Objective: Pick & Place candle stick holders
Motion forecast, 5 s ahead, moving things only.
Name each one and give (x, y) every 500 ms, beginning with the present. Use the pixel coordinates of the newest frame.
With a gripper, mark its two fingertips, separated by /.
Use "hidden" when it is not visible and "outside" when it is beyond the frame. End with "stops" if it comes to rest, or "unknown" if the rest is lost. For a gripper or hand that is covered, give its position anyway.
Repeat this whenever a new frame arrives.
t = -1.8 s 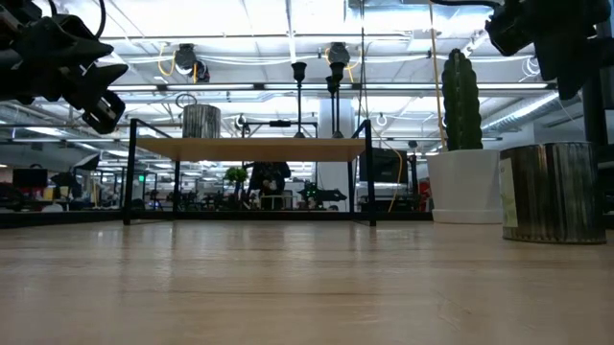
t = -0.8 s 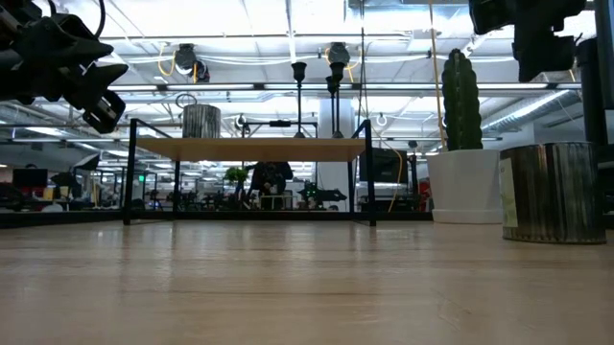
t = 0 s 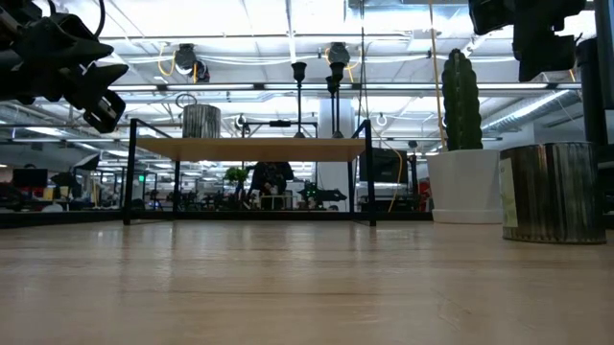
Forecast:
shiny silver cylindrical candle holder: (554, 193) (554, 193) (554, 193) (554, 193) (554, 193) (554, 193) (554, 193) (551, 192) (544, 185) (536, 181) (517, 170)
robot's left gripper: (125, 70)/(110, 53) (125, 70)/(110, 53) (125, 70)/(110, 53) (125, 70)/(110, 53) (125, 70)/(110, 53) (125, 70)/(110, 53) (125, 70)/(110, 53) (125, 70)/(110, 53) (125, 70)/(110, 53) (125, 65)/(110, 48) (142, 76)/(132, 60)
robot's right gripper: (517, 53)/(523, 81) (524, 46)/(529, 77) (518, 42)/(522, 74) (518, 43)/(524, 74) (555, 89)/(573, 109) (551, 124)/(573, 142) (544, 151)/(567, 170) (552, 160)/(566, 171) (554, 166)/(555, 167) (551, 169)/(551, 169) (531, 157)/(531, 157)

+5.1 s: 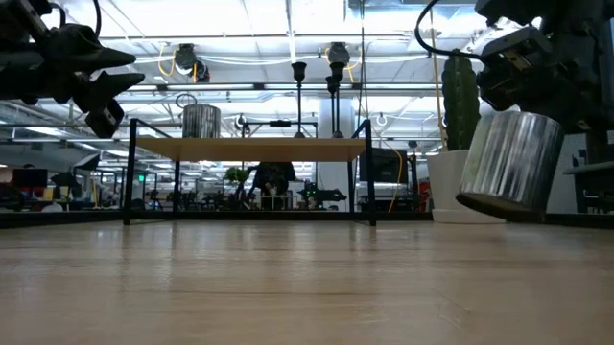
shiny silver cylindrical candle holder: (511, 166) (508, 183) (480, 172) (453, 162) (422, 148) (381, 123) (340, 98) (335, 103) (335, 125) (330, 133) (325, 131)
robot's left gripper: (143, 77)/(134, 60) (143, 77)/(134, 60) (143, 70)/(134, 53) (143, 58)/(133, 41) (146, 50)/(137, 31) (148, 53)/(140, 34) (153, 60)/(148, 42) (160, 53)/(155, 35) (209, 42)/(209, 24) (254, 45)/(256, 25) (281, 53)/(286, 35)
robot's right gripper: (529, 156)/(529, 156) (525, 170)/(525, 171) (497, 159)/(497, 159) (480, 143)/(480, 143) (440, 138)/(440, 138) (384, 107)/(384, 107) (362, 94)/(362, 94) (356, 94)/(356, 94) (355, 113)/(355, 113) (346, 121)/(346, 121) (344, 120)/(344, 120)

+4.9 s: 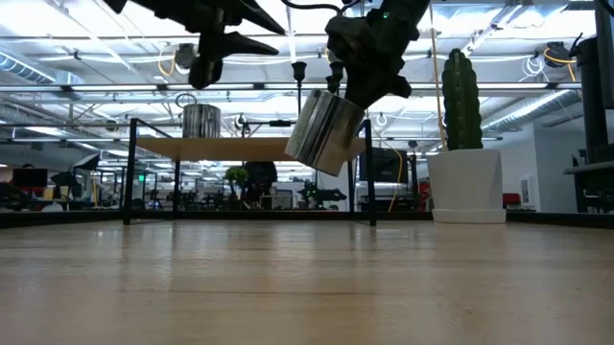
shiny silver cylindrical candle holder: (325, 132) (322, 127) (320, 120) (320, 118) (319, 118) (319, 118) (320, 118) (323, 120) (326, 121) (322, 117) (311, 108)
robot's left gripper: (278, 53)/(283, 35) (287, 67)/(294, 51) (294, 35)/(296, 25) (266, 73)/(270, 63) (271, 70)/(277, 57) (263, 93)/(276, 72) (263, 114)/(284, 80) (279, 141)/(288, 109) (282, 141)/(290, 117) (305, 120)/(315, 90) (309, 116)/(318, 87)
robot's right gripper: (344, 120)/(344, 120) (341, 115)/(341, 115) (337, 111)/(337, 111) (336, 109)/(336, 109) (336, 109)/(336, 109) (336, 109)/(336, 109) (336, 109)/(336, 109) (337, 110)/(337, 110) (341, 111)/(341, 111) (337, 108)/(337, 108) (323, 97)/(323, 97)

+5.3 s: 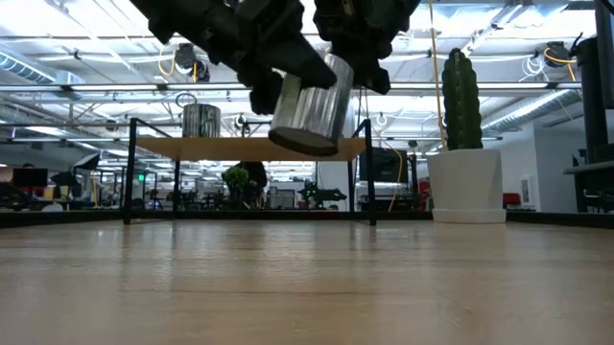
shiny silver cylindrical candle holder: (311, 104) (307, 99) (306, 96) (296, 106) (274, 126) (233, 99) (193, 73) (175, 63) (198, 73) (226, 96) (236, 109)
robot's left gripper: (322, 118)/(333, 87) (331, 109)/(341, 62) (328, 113)/(343, 66) (328, 111)/(344, 69) (303, 140)/(318, 109) (261, 129)/(279, 115) (200, 71)/(226, 64) (172, 61)/(205, 58) (191, 74)/(224, 66) (221, 91)/(252, 83) (232, 106)/(262, 101)

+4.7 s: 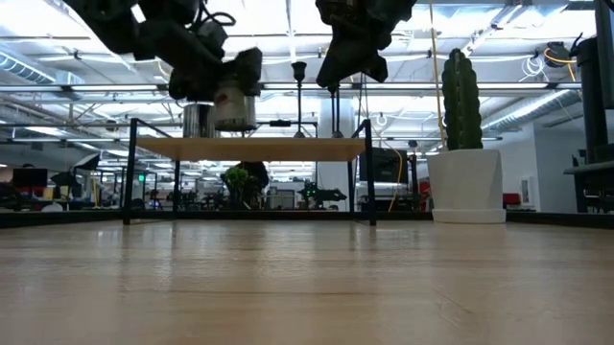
shiny silver cylindrical candle holder: (235, 105) (236, 111) (237, 117) stops
robot's left gripper: (229, 96)/(260, 89) (230, 109)/(260, 105) (233, 113)/(263, 109) (232, 114)/(263, 108) (233, 109)/(265, 102) (235, 91)/(266, 84) (229, 67)/(260, 60) (227, 47)/(255, 32) (226, 64)/(251, 49) (229, 93)/(241, 90) (234, 102)/(243, 100)

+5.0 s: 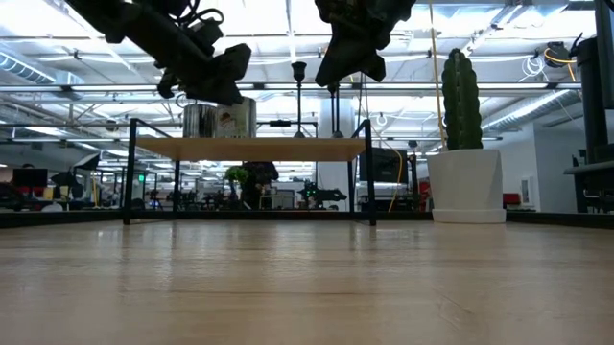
robot's left gripper: (234, 102)/(243, 100) (234, 109)/(242, 108) (231, 112)/(239, 110) (239, 101)/(247, 98) (220, 69)/(227, 62) (198, 79)/(202, 68) (202, 97)/(206, 87) (215, 93)/(219, 82) (215, 96)/(221, 82) (206, 109)/(214, 91) (206, 109)/(214, 91)
robot's right gripper: (318, 84)/(318, 85) (318, 84)/(318, 85) (318, 84)/(318, 85) (320, 86)/(321, 87) (365, 108)/(365, 109) (500, 99)/(499, 100) outside outside outside outside outside

